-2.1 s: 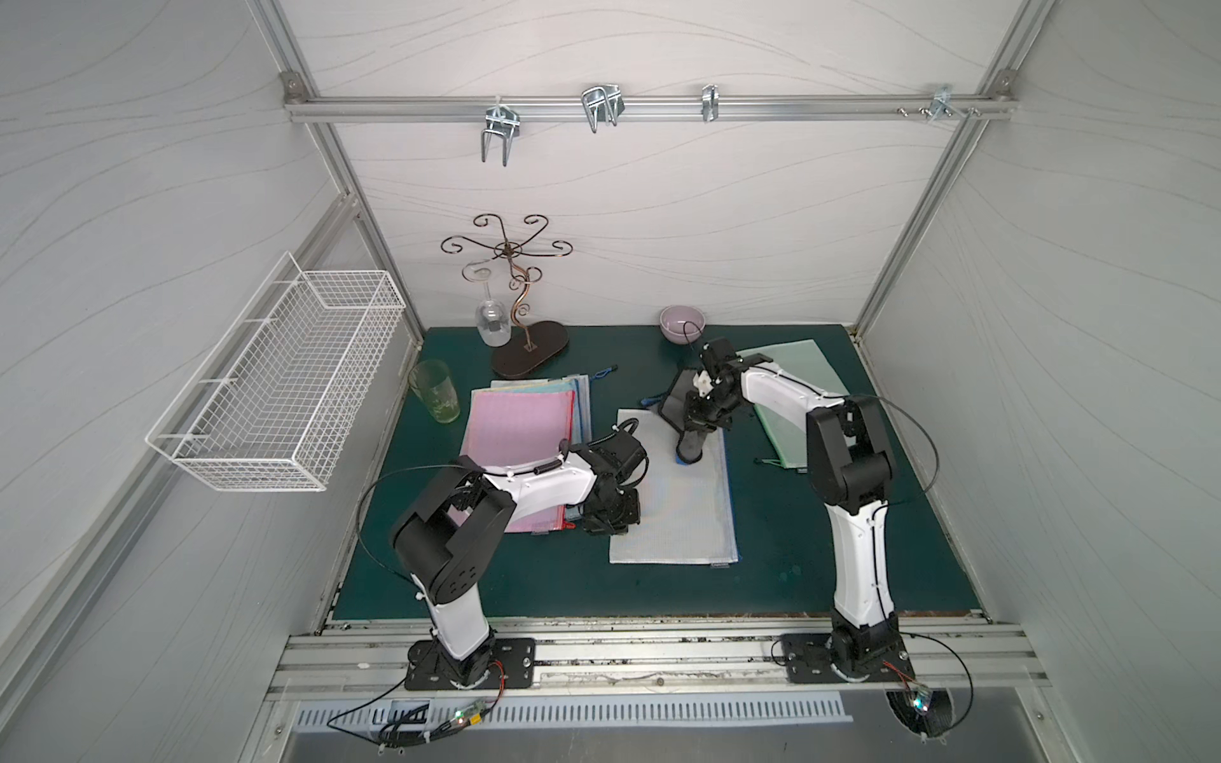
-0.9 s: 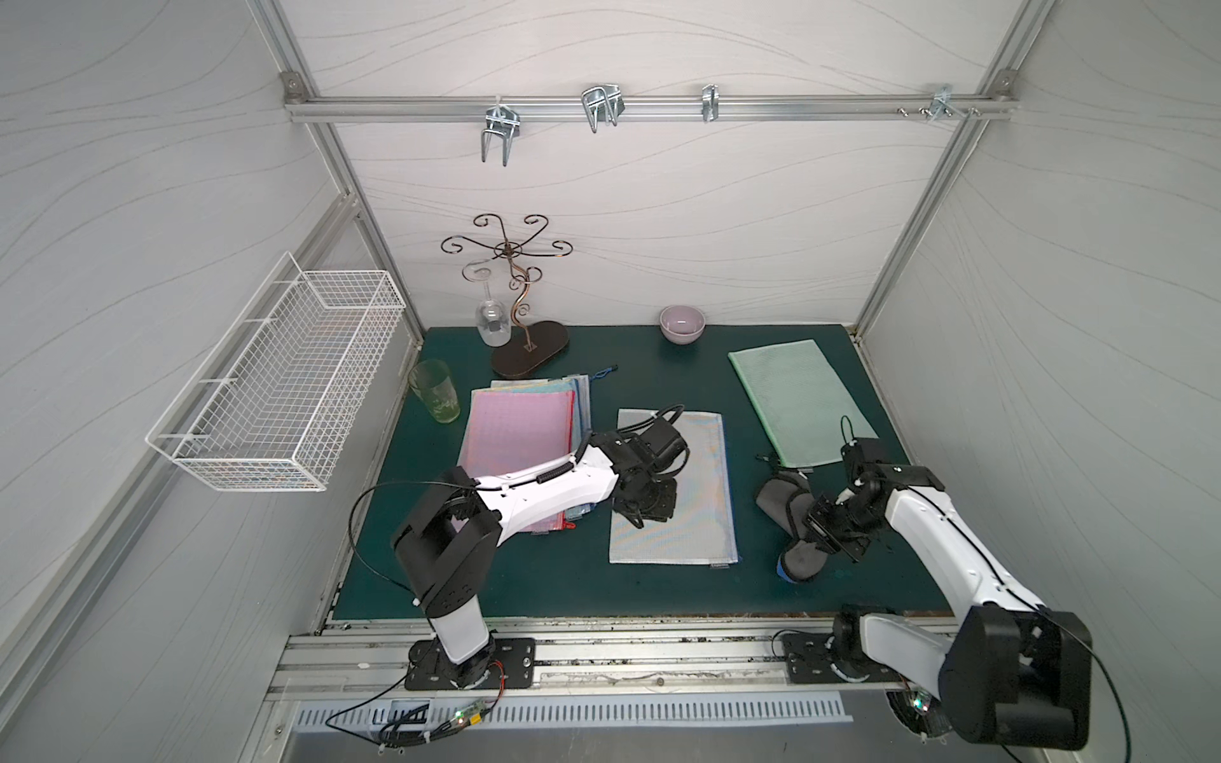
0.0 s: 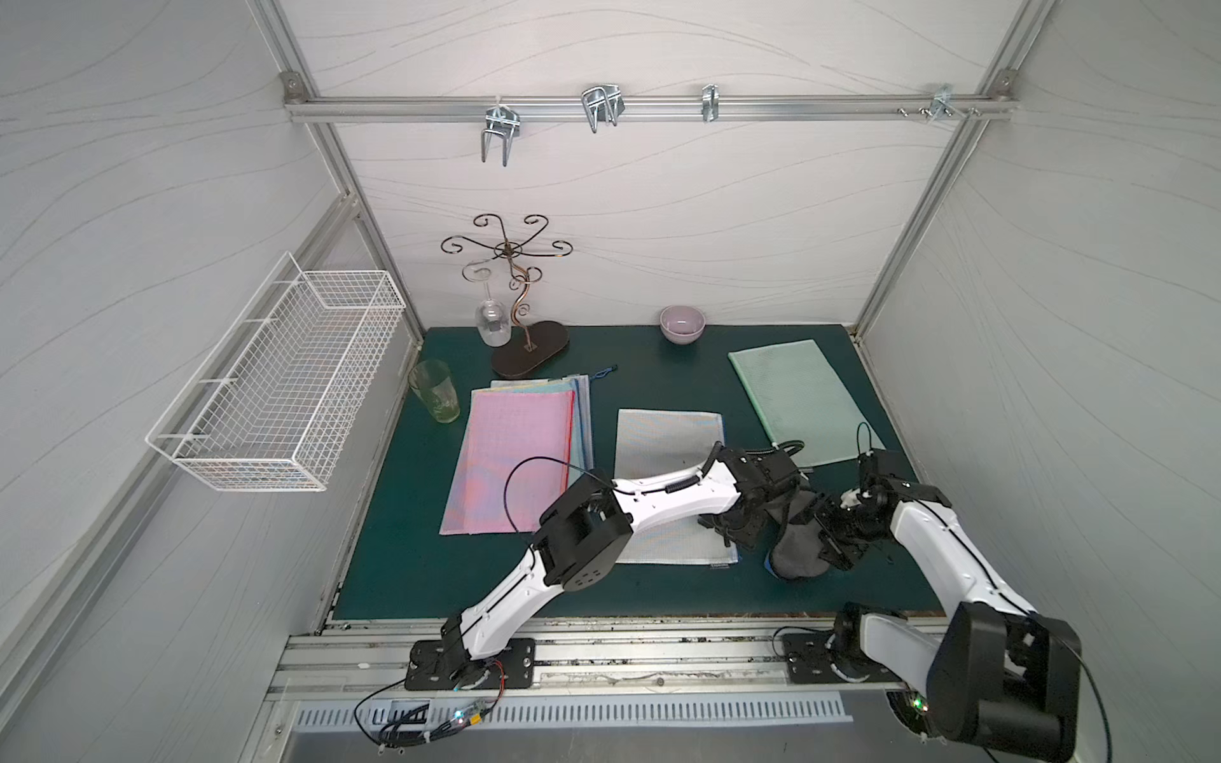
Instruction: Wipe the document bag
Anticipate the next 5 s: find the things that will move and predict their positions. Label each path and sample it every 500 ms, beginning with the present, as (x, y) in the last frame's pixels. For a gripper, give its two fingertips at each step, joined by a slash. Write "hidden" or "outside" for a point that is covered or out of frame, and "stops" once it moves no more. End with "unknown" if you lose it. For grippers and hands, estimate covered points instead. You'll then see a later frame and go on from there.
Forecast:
white document bag with blue zipper: (674, 486) (675, 486) (677, 485) (719, 399) (695, 427) (717, 412) (675, 449) (664, 442) (650, 443) (647, 458) (654, 460)
grey and blue cloth: (797, 528) (797, 527) (796, 525) (796, 525) (786, 520) (784, 519) (783, 519) (775, 518) (755, 506) stops
robot's left gripper: (717, 526)/(745, 542) (719, 534)/(732, 541) (712, 534)/(712, 534) (716, 434)/(716, 434) (660, 473)/(660, 473) (703, 405)/(703, 405) (644, 480)/(644, 480) (643, 469)/(643, 469) (630, 458)/(630, 458) (608, 489)/(613, 462) (609, 489)/(632, 468)
robot's right gripper: (791, 522)/(815, 553) (790, 520)/(812, 551) (792, 519)/(811, 545) (793, 518)/(809, 540) (783, 518)/(798, 536) (780, 521)/(796, 537) (779, 521)/(795, 536) (763, 512)/(803, 540) (767, 494)/(813, 517) (765, 499)/(811, 521) (762, 503)/(807, 524)

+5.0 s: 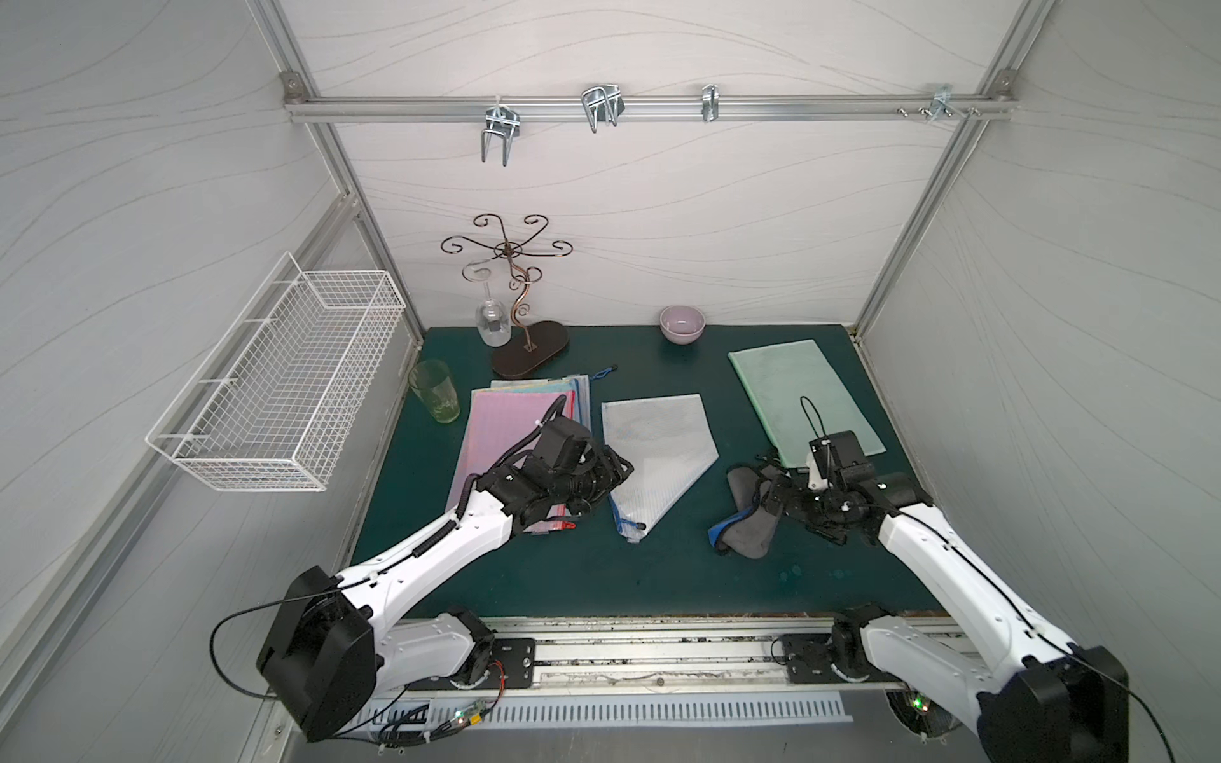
white document bag with blue zipper: (654, 460) (654, 460) (656, 459) (661, 456) (673, 450) (690, 445) (681, 449) (653, 472) (661, 493) (675, 497) (679, 500)
grey and blue cloth: (750, 511) (750, 511) (750, 511) (750, 511) (750, 511) (751, 511) (752, 511) (749, 513) (746, 517) (721, 518) (698, 515)
robot's left gripper: (609, 489)/(632, 468) (605, 542)/(637, 532) (614, 527)/(637, 519) (635, 521)/(637, 520) (661, 488)/(661, 488) (659, 491)/(659, 491) (640, 423)/(640, 423) (630, 522)/(630, 522) (618, 564)/(618, 564) (633, 564)/(633, 564) (631, 563)/(631, 563)
robot's right gripper: (762, 503)/(807, 524) (758, 502)/(803, 523) (757, 502)/(802, 523) (757, 501)/(801, 522) (757, 502)/(801, 523) (758, 506)/(803, 526) (766, 501)/(810, 523) (770, 493)/(815, 516) (737, 527)/(779, 542) (752, 494)/(755, 495) (678, 545)/(680, 545)

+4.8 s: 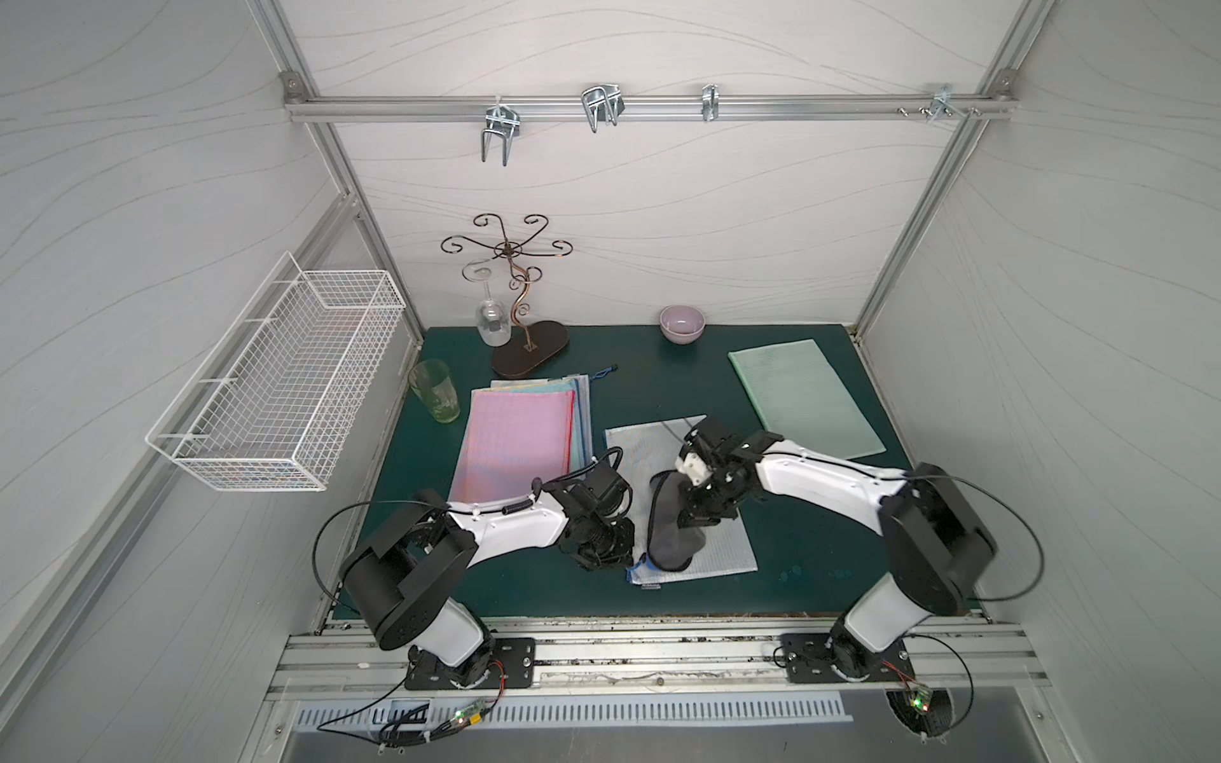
white document bag with blue zipper: (679, 500) (679, 500) (679, 500) (679, 504) (668, 490) (642, 470) (612, 450) (630, 454) (652, 471) (665, 477) (668, 472)
grey and blue cloth: (675, 521) (733, 507) (633, 462) (694, 452) (736, 500) (770, 540) (770, 541) (758, 555) (754, 556) stops
robot's left gripper: (632, 564)/(632, 564) (631, 563)/(631, 563) (631, 564)/(631, 564) (629, 564)/(629, 564) (629, 559)/(629, 559) (604, 502)/(604, 502) (602, 473)/(602, 473) (624, 453)/(624, 453) (656, 507)/(656, 507) (629, 527)/(651, 520) (679, 543)/(688, 543)
robot's right gripper: (680, 525)/(682, 525) (736, 509)/(738, 509) (635, 466)/(637, 466) (694, 454)/(696, 454) (720, 543)/(723, 544) (772, 545)/(791, 554) (764, 523)/(815, 543) (731, 551)/(781, 565) (729, 546)/(778, 559) (729, 546)/(777, 559) (730, 533)/(776, 553)

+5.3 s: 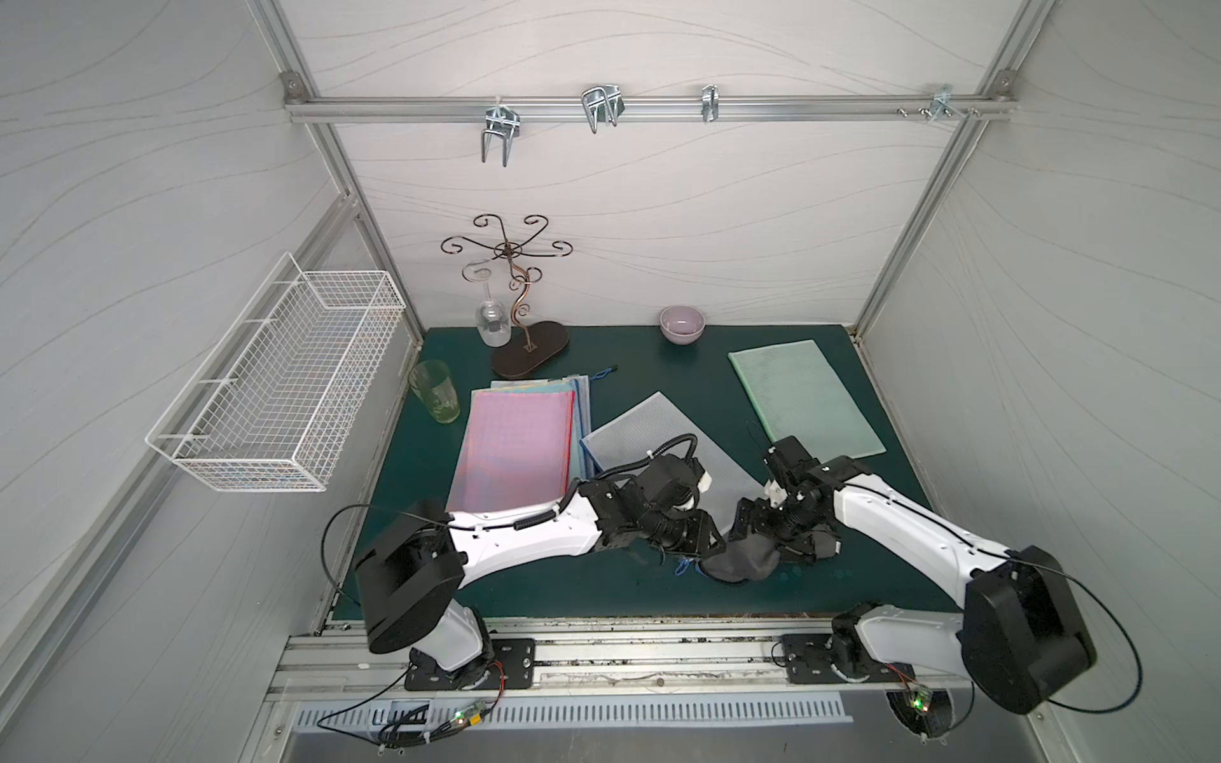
white document bag with blue zipper: (674, 473) (674, 473) (674, 470) (674, 469) (674, 469) (674, 469) (671, 469) (669, 469) (702, 450) (773, 410) (786, 403)
robot's left gripper: (712, 547)/(725, 548) (745, 560)/(759, 561) (712, 559)/(728, 556) (708, 561)/(725, 557) (680, 539)/(701, 535) (659, 525)/(679, 519) (658, 522)/(677, 516) (658, 521)/(676, 514) (655, 516)/(674, 509) (652, 502)/(670, 496) (640, 502)/(660, 496)
robot's right gripper: (730, 538)/(777, 559) (735, 529)/(779, 555) (746, 524)/(786, 555) (769, 501)/(807, 527) (730, 479)/(759, 494) (727, 479)/(763, 490) (736, 482)/(773, 489) (712, 476)/(731, 483) (739, 467)/(740, 467) (819, 421)/(820, 421) (835, 419)/(836, 419)

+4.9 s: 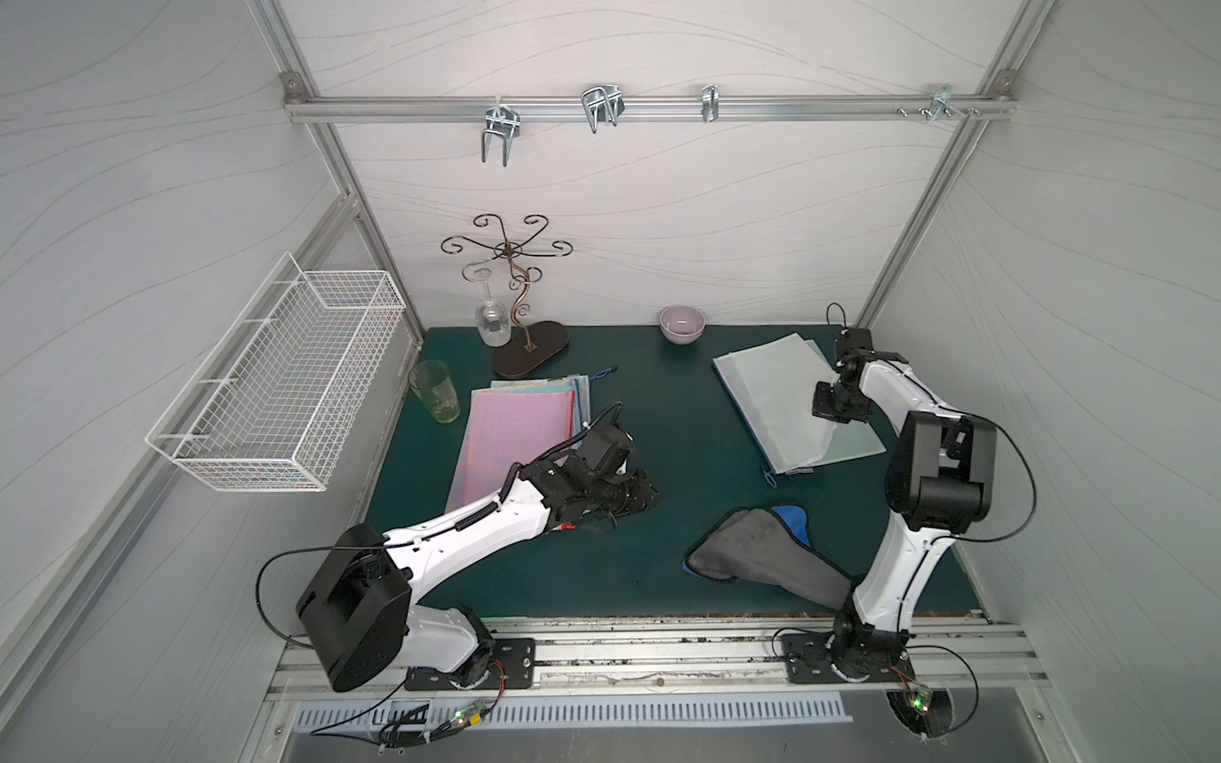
pink document bag with red zipper: (511, 460) (511, 460) (511, 460) (511, 460) (511, 460) (511, 460) (511, 458) (510, 455) (537, 460) (590, 486) (614, 501)
robot's left gripper: (641, 501)/(661, 496) (639, 504)/(659, 499) (638, 505)/(658, 499) (594, 506)/(626, 493) (541, 536)/(562, 512) (541, 548)/(553, 519) (543, 531)/(547, 518) (541, 520)/(541, 520) (575, 506)/(575, 506) (646, 548)/(646, 548) (675, 583)/(675, 583)
robot's right gripper: (831, 417)/(832, 417) (844, 422)/(845, 422) (836, 421)/(860, 429) (827, 405)/(873, 420) (736, 413)/(782, 420) (717, 435)/(762, 439) (716, 435)/(760, 438) (708, 438)/(753, 439) (707, 453)/(751, 454) (728, 510)/(777, 511) (709, 507)/(745, 509)

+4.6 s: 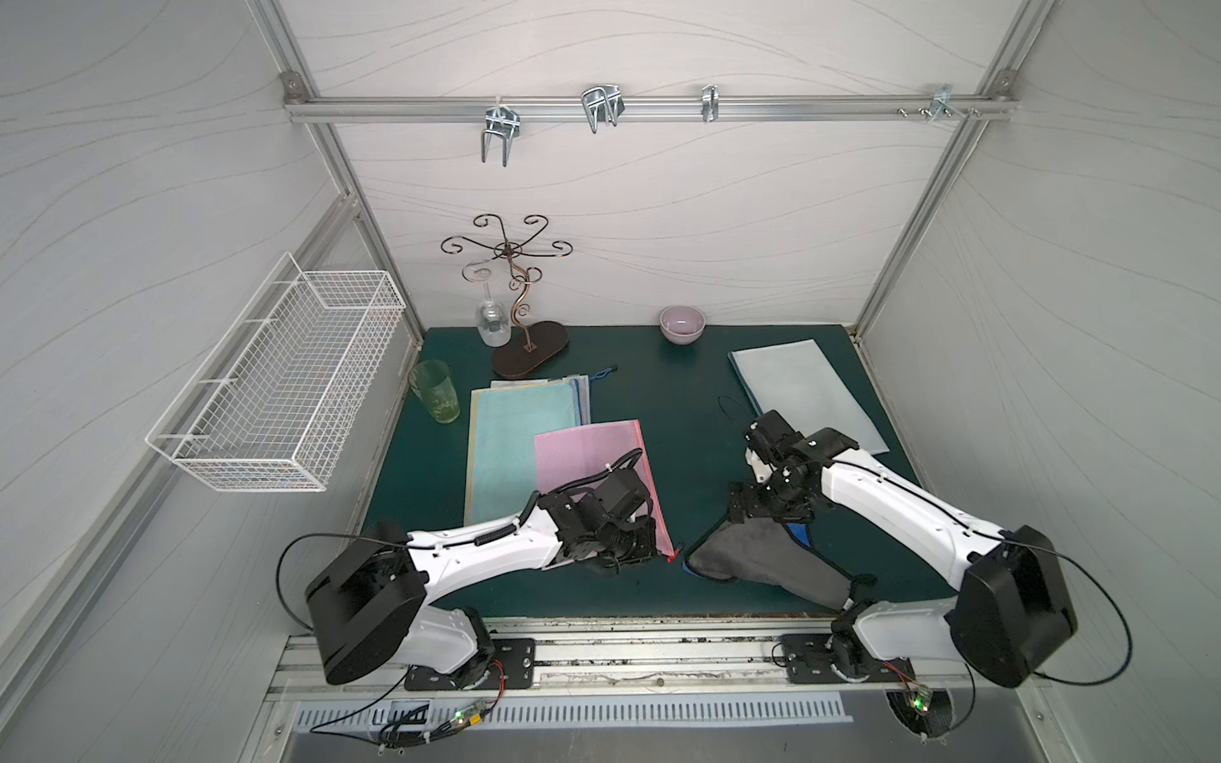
grey and blue cloth: (771, 551) (771, 551) (771, 551) (771, 551) (771, 551) (771, 551) (771, 551) (771, 552) (768, 550) (752, 539) (719, 523)
pink document bag with red zipper: (601, 492) (617, 503) (633, 513) (650, 503) (670, 494) (672, 494) (673, 493) (678, 488) stops
robot's left gripper: (657, 554)/(657, 554) (674, 589)/(674, 589) (656, 595)/(656, 595) (636, 571)/(650, 575) (619, 554)/(647, 556) (597, 551)/(630, 540) (607, 535)/(627, 520) (615, 530)/(615, 530) (626, 522)/(626, 522) (633, 527)/(633, 527) (632, 530)/(632, 530)
robot's right gripper: (728, 518)/(777, 518) (705, 499)/(726, 500) (683, 479)/(684, 479) (735, 469)/(736, 470) (727, 472)/(745, 475) (729, 486)/(757, 491) (731, 499)/(759, 505) (733, 529)/(778, 538) (732, 547)/(771, 556) (744, 506)/(746, 506) (646, 489)/(648, 489)

